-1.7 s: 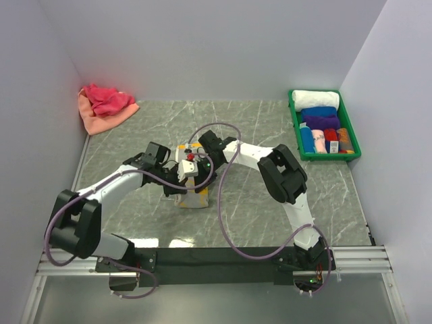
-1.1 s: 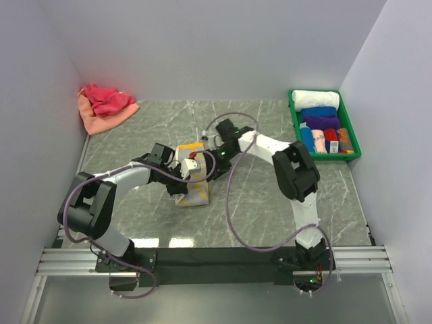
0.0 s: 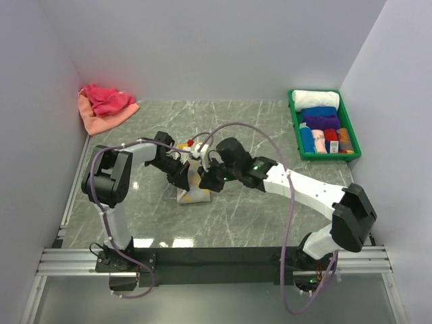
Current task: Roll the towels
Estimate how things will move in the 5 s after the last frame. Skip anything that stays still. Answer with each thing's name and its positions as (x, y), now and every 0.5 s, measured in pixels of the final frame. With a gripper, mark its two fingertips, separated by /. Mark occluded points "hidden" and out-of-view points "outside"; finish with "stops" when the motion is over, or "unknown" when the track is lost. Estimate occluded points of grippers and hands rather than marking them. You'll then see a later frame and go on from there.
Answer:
grey towel with yellow pattern: (193, 173) (193, 173) (190, 173) (188, 174) (186, 179) (186, 182) (187, 183) (189, 182) (189, 182) (188, 182) (185, 181)
robot's left gripper: (189, 190)/(189, 190) (189, 190)/(189, 190) (182, 186)/(184, 187) (150, 171)/(154, 176) (162, 196)/(162, 216) (178, 203)/(174, 219) (182, 205)/(181, 207) (184, 206)/(184, 207) (184, 206)/(185, 206) (184, 206)/(184, 206) (180, 204)/(180, 205)
robot's right gripper: (200, 186)/(200, 185) (200, 188)/(200, 188) (199, 194)/(199, 194) (195, 196)/(195, 196) (193, 201)/(193, 201) (193, 205)/(193, 205) (199, 201)/(201, 200) (231, 161)/(237, 155) (215, 196)/(218, 185) (193, 212)/(195, 201) (190, 205)/(190, 205)

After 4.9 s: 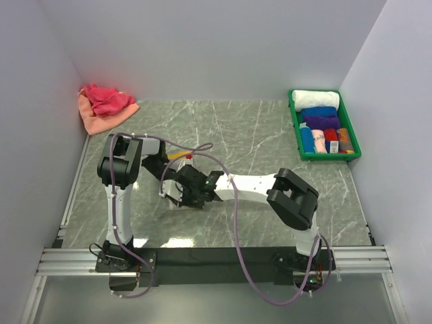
grey towel with yellow pattern: (186, 181) (184, 183) (181, 186) (180, 187) (181, 187) (181, 185) (179, 185) (174, 191) (172, 194) (172, 194) (181, 198)
robot's left gripper: (181, 205)/(181, 205) (157, 183)/(158, 185) (152, 193)/(154, 205) (171, 199)/(169, 216) (175, 207)/(175, 209) (174, 206)/(174, 206) (175, 204)/(175, 204) (171, 210)/(171, 210) (170, 210)/(170, 210) (162, 201)/(163, 202) (152, 180)/(155, 183)
robot's right gripper: (191, 205)/(191, 205) (188, 204)/(188, 204) (183, 210)/(183, 210) (184, 210)/(184, 210) (186, 210)/(186, 210) (215, 168)/(219, 167) (227, 167)/(229, 165) (196, 211)/(197, 195) (181, 217)/(180, 204) (176, 210)/(176, 210) (193, 215)/(193, 215)

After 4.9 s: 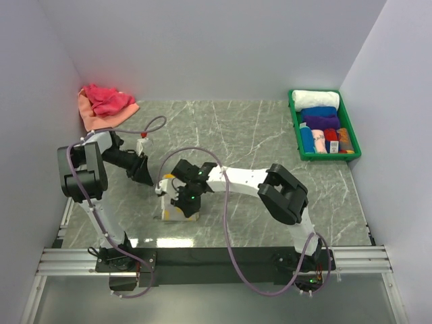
grey towel with yellow pattern: (180, 198) (193, 197) (203, 196) (204, 196) (204, 195) (204, 193) (201, 190) (200, 188) (198, 188) (195, 187) (193, 185)
robot's left gripper: (151, 181)/(154, 184) (156, 166)/(160, 169) (151, 183)/(155, 198) (187, 199)/(182, 217) (196, 209)/(195, 213) (196, 208)/(196, 209) (195, 199)/(195, 200) (195, 198)/(195, 198) (194, 197)/(194, 197) (179, 183)/(181, 185) (161, 180)/(164, 191)
robot's right gripper: (189, 215)/(189, 215) (209, 214)/(209, 214) (207, 216)/(207, 216) (207, 214)/(208, 214) (207, 212)/(208, 212) (212, 181)/(217, 178) (241, 170)/(246, 165) (210, 195)/(213, 186) (201, 198)/(202, 196) (196, 193)/(196, 193) (196, 193)/(196, 193)

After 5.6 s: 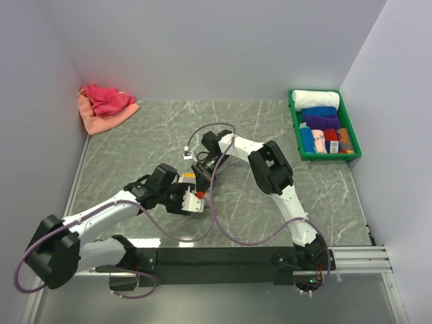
robot's left gripper: (189, 193)/(187, 207) (192, 200)/(191, 202) (192, 197)/(191, 199) (193, 192)/(193, 193) (193, 192)/(193, 192) (181, 184)/(183, 186) (165, 178)/(168, 192) (189, 185)/(187, 201) (194, 191)/(193, 195) (195, 189)/(195, 192) (196, 194)/(196, 194)
robot's right gripper: (197, 197)/(197, 197) (200, 196)/(202, 195) (227, 153)/(232, 148) (220, 184)/(224, 175) (202, 198)/(204, 186) (202, 191)/(202, 191) (202, 190)/(202, 190) (202, 195)/(202, 195) (206, 194)/(209, 192) (237, 152)/(244, 145) (215, 186)/(219, 173)

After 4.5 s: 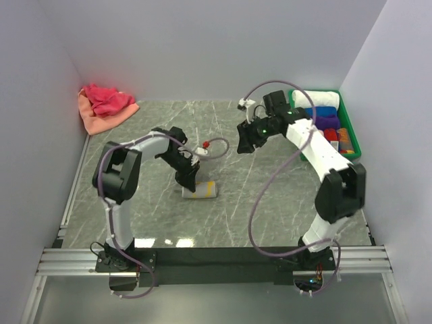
grey towel with yellow pattern: (200, 190) (199, 195) (198, 199) (198, 199) (231, 172) (316, 140) (343, 137) (346, 136) (346, 136) (345, 135) hidden
robot's left gripper: (195, 189)/(195, 192) (196, 194)/(196, 194) (193, 197)/(194, 197) (192, 197)/(192, 196) (157, 147)/(163, 154) (151, 144)/(164, 152) (148, 143)/(163, 150) (147, 142)/(163, 149) (143, 138)/(161, 145) (133, 129)/(153, 135) (110, 117)/(131, 124)
robot's right gripper: (237, 152)/(245, 145) (215, 186)/(219, 173) (203, 208)/(205, 189) (202, 199)/(201, 198) (230, 181)/(232, 178) (323, 139)/(328, 139) (345, 143)/(349, 143) (352, 136)/(356, 136) (345, 140)/(353, 140) (341, 135)/(358, 135) (305, 125)/(325, 120)

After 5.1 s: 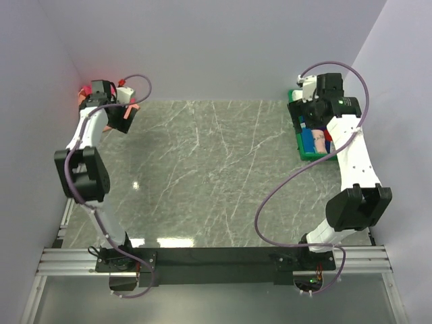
pinkish-red towel: (108, 100) (108, 100) (104, 97) (103, 78) (156, 129) (178, 172) (178, 172) (178, 172) (178, 174) (182, 182) (192, 186)
robot's left gripper: (108, 121)/(127, 129) (100, 100)/(116, 112) (97, 100)/(97, 100) (86, 57)/(86, 57) (138, 82)/(139, 83) (127, 138)/(136, 141) (131, 161)/(141, 165) (124, 149)/(138, 153) (129, 146)/(143, 151) (179, 147)/(190, 156) (179, 164)/(181, 165)
robot's right gripper: (297, 128)/(319, 121) (296, 134)/(318, 127) (297, 142)/(319, 135) (297, 140)/(319, 133) (284, 150)/(304, 143) (267, 168)/(280, 161) (240, 187)/(250, 179) (206, 202)/(215, 193) (206, 201)/(206, 201) (221, 202)/(221, 202) (240, 203)/(240, 203)

